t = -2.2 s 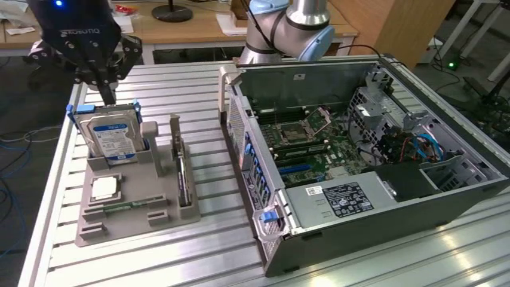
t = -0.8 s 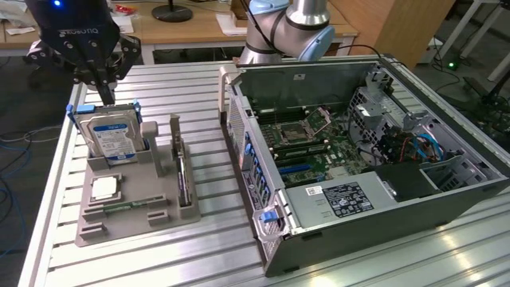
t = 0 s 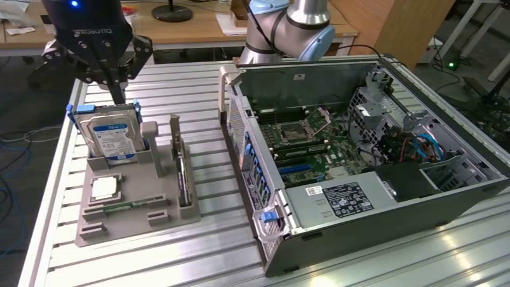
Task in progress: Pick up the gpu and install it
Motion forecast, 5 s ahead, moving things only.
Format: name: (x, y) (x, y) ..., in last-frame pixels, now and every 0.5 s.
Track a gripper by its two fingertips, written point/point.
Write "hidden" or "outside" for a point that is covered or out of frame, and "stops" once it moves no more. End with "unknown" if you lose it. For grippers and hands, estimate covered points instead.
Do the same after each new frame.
gripper: (120, 102)/(120, 102) (125, 103)/(124, 103) (125, 107)/(125, 107) (130, 109)/(130, 109) (137, 110)/(137, 110) (138, 118)/(138, 118) (139, 126)/(139, 126) (142, 130)/(142, 130) stops

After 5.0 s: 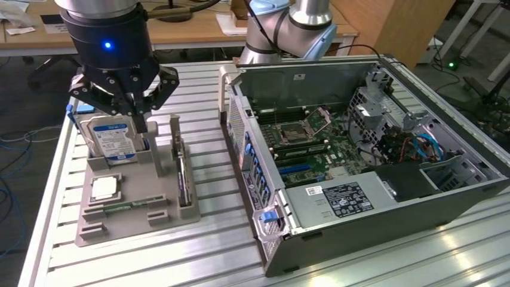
gripper: (142, 130)/(142, 130) (145, 130)/(145, 130) (151, 129)/(151, 129) (156, 129)/(156, 129) (162, 128)/(161, 128) (164, 126)/(164, 126) (164, 126)/(164, 126) (164, 126)/(164, 126) (165, 126)/(163, 127) (171, 126)/(157, 127) (178, 124)/(150, 127)

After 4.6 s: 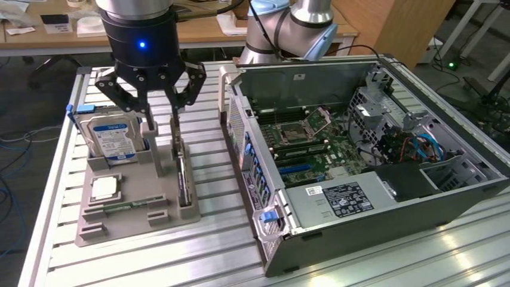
gripper: (173, 125)/(155, 127) (179, 124)/(149, 127) (183, 122)/(143, 126) (183, 122)/(143, 126) (183, 120)/(143, 125) (183, 122)/(144, 128) (182, 125)/(144, 131) (183, 128)/(144, 133) (184, 131)/(146, 135) (185, 135)/(148, 139) (188, 137)/(151, 141)

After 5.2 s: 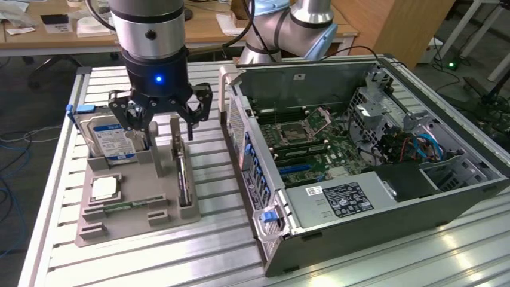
gripper: (188, 138)/(151, 142) (188, 141)/(152, 146) (188, 144)/(153, 149) (189, 147)/(154, 152) (189, 151)/(155, 156) (190, 154)/(156, 159) (191, 157)/(157, 162) (191, 160)/(158, 165) (192, 163)/(159, 167) (193, 166)/(161, 170) (194, 168)/(162, 173)

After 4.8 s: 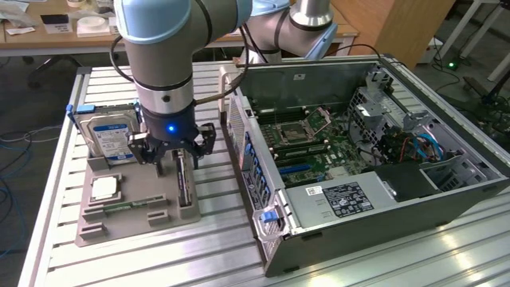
gripper: (194, 167)/(162, 172) (194, 170)/(162, 174) (194, 173)/(163, 177) (195, 175)/(164, 180) (195, 176)/(164, 180) (193, 177)/(166, 181) (193, 177)/(169, 180) (189, 178)/(173, 180) stops

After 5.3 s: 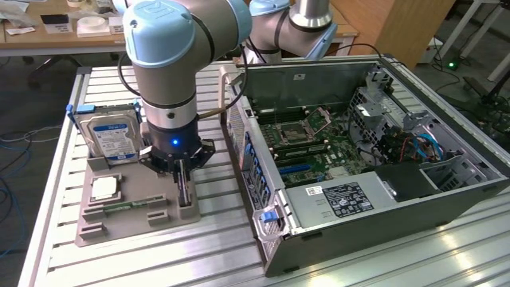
graphics card: (182, 169) (182, 169) (182, 168) (181, 167) (181, 165) (180, 162) (180, 158) (178, 154) (177, 148) (176, 143) (176, 141)
gripper: (186, 179)/(177, 180) (186, 179)/(177, 180) (186, 179)/(177, 180) (186, 177)/(176, 178) (185, 174)/(176, 175) (185, 170)/(175, 171) (184, 166)/(174, 167) (184, 161)/(173, 162) (183, 155)/(172, 156) (182, 149)/(171, 150) (182, 147)/(171, 148)

